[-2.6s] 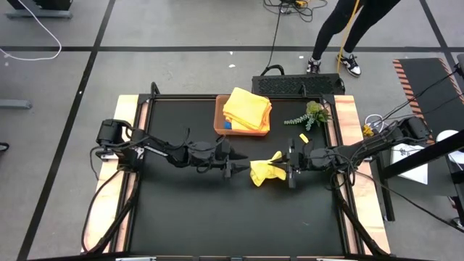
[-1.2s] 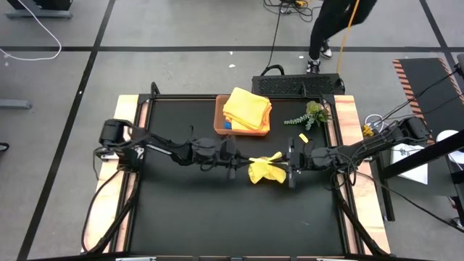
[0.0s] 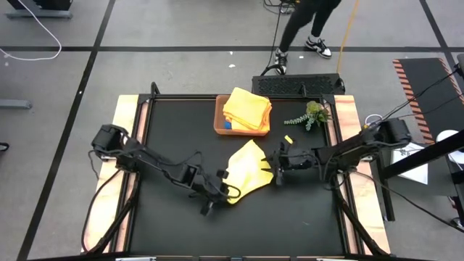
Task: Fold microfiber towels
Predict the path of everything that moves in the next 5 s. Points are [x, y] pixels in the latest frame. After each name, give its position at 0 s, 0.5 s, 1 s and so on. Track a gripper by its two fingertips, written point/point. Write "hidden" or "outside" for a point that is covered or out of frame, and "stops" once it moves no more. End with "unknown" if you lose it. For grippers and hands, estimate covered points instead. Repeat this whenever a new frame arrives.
yellow microfiber towel: [247, 171] [248, 171] [248, 171] [248, 170] [247, 186] [220, 192] [226, 180] [232, 167] [238, 155] [241, 147] [241, 147]
left gripper: [229, 196]/[229, 193] [229, 196]/[229, 193] [228, 193]/[228, 190] [223, 178]/[223, 176] [208, 183]/[208, 181] [204, 171]/[204, 169] [219, 151]/[219, 148] [231, 133]/[230, 131] [230, 127]/[229, 125] [229, 125]/[229, 123] [229, 130]/[229, 128]
right gripper: [260, 170]/[261, 159] [267, 171]/[266, 165] [271, 171]/[271, 168] [278, 175]/[277, 173] [300, 186]/[299, 183] [283, 178]/[282, 175] [267, 179]/[265, 173] [252, 181]/[251, 172] [243, 183]/[242, 175] [239, 175]/[240, 167] [242, 164]/[243, 156]

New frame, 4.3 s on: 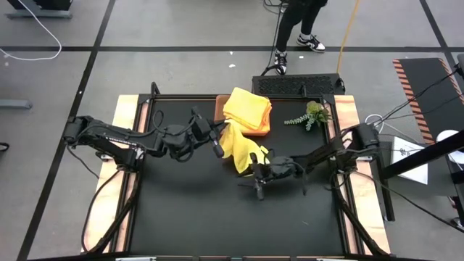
yellow microfiber towel: [241, 147] [240, 146] [242, 148] [243, 150] [244, 151] [243, 151] [242, 151] [241, 152] [241, 155] [246, 160] [254, 172]
left gripper: [229, 123]/[228, 121] [230, 128]/[229, 125] [228, 134]/[228, 132] [227, 141]/[226, 138] [226, 146]/[225, 144] [228, 148]/[227, 146] [230, 149]/[229, 147] [231, 151]/[230, 148] [230, 149]/[229, 147] [228, 152]/[228, 150] [227, 162]/[227, 159]
right gripper: [238, 185]/[237, 176] [241, 160]/[244, 153] [242, 169]/[243, 160] [242, 177]/[243, 167] [242, 182]/[242, 172] [241, 175]/[241, 166] [240, 168]/[240, 161] [240, 166]/[239, 158] [243, 181]/[243, 169] [252, 181]/[251, 174] [271, 187]/[269, 184]

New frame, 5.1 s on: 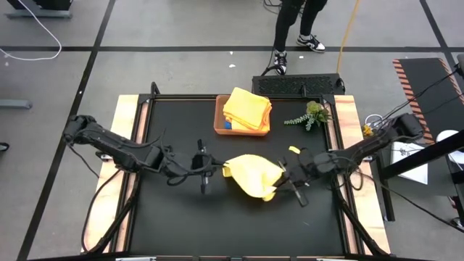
yellow microfiber towel: [254, 175] [258, 202] [254, 197] [256, 198] [253, 200] [247, 200] [245, 197] [244, 199] [243, 201] [243, 204] [243, 208]
left gripper: [226, 165]/[226, 162] [215, 191]/[215, 189] [214, 173]/[214, 171] [211, 182]/[211, 179] [210, 180]/[210, 177] [215, 164]/[215, 161] [219, 160]/[219, 157] [218, 167]/[218, 165] [217, 178]/[217, 176] [213, 193]/[214, 191] [210, 205]/[211, 203]
right gripper: [275, 188]/[273, 186] [302, 207]/[301, 204] [299, 188]/[298, 186] [303, 193]/[301, 191] [299, 193]/[298, 191] [289, 179]/[288, 177] [282, 168]/[282, 166] [276, 176]/[275, 174] [272, 188]/[271, 186] [272, 204]/[272, 201] [274, 215]/[274, 212]

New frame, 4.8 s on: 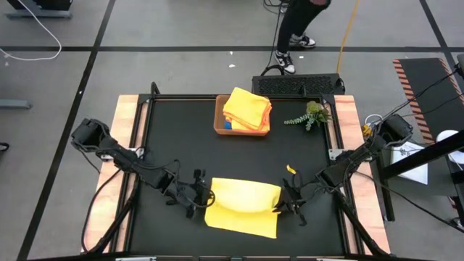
yellow microfiber towel: [243, 207] [244, 209] [243, 210] [244, 210] [244, 210] [244, 210] [244, 210] [243, 209] [243, 207] [242, 199] [241, 196]
left gripper: [211, 202]/[212, 199] [208, 210]/[209, 208] [210, 215]/[211, 212] [214, 214]/[215, 207] [222, 202]/[223, 195] [232, 196]/[233, 190] [239, 192]/[241, 187] [242, 190]/[244, 185] [245, 188]/[246, 182] [251, 185]/[253, 174] [257, 177]/[259, 165]
right gripper: [273, 212]/[273, 209] [274, 219]/[274, 216] [275, 224]/[274, 221] [274, 224]/[274, 219] [270, 210]/[268, 202] [273, 196]/[271, 189] [276, 193]/[275, 190] [274, 194]/[273, 192] [270, 188]/[269, 186] [262, 179]/[261, 177] [260, 174]/[260, 172]

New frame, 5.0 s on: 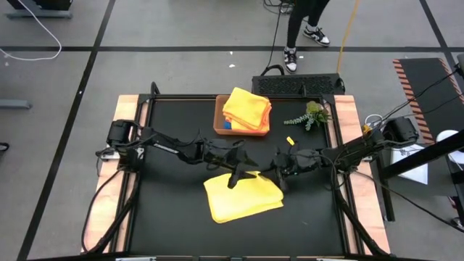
yellow microfiber towel: [241, 196] [243, 193] [245, 190] [246, 190] [246, 190] [241, 188] [236, 186] [236, 186] [238, 186] [244, 187] [243, 179]
left gripper: [257, 177]/[259, 165] [256, 176]/[259, 164] [256, 174]/[258, 163] [256, 174]/[258, 164] [255, 172]/[256, 169] [252, 170]/[252, 167] [248, 167]/[249, 165] [248, 167]/[249, 165] [248, 168]/[249, 166] [247, 169]/[248, 167] [247, 155]/[247, 153]
right gripper: [260, 174]/[260, 172] [259, 174]/[259, 172] [259, 174]/[259, 172] [259, 174]/[259, 172] [259, 173]/[259, 171] [262, 173]/[262, 171] [268, 174]/[267, 170] [273, 178]/[272, 172] [274, 181]/[273, 179] [274, 190]/[273, 187] [273, 180]/[272, 178]

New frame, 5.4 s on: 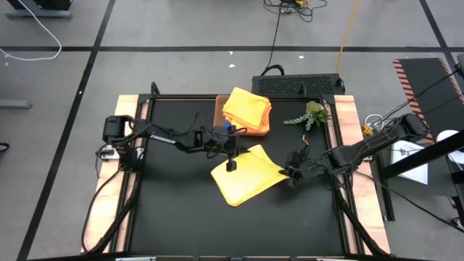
yellow microfiber towel: [247, 175] [248, 175] [248, 173] [247, 174] [246, 174] [246, 175] [247, 176] [247, 176] [244, 177] [239, 175] [235, 174]
left gripper: [249, 152]/[250, 150] [251, 152]/[252, 150] [252, 150]/[252, 148] [251, 152]/[252, 150] [251, 154]/[252, 152] [250, 155]/[251, 153] [249, 156]/[250, 153] [246, 156]/[247, 154] [238, 157]/[239, 154] [234, 157]/[235, 154] [231, 158]/[232, 153]
right gripper: [279, 173]/[279, 170] [281, 171]/[281, 168] [282, 168]/[282, 166] [279, 170]/[279, 168] [277, 171]/[277, 169] [276, 173]/[276, 171] [276, 175]/[276, 173] [274, 177]/[274, 175] [265, 181]/[264, 178] [250, 187]/[251, 182] [240, 192]/[241, 185]

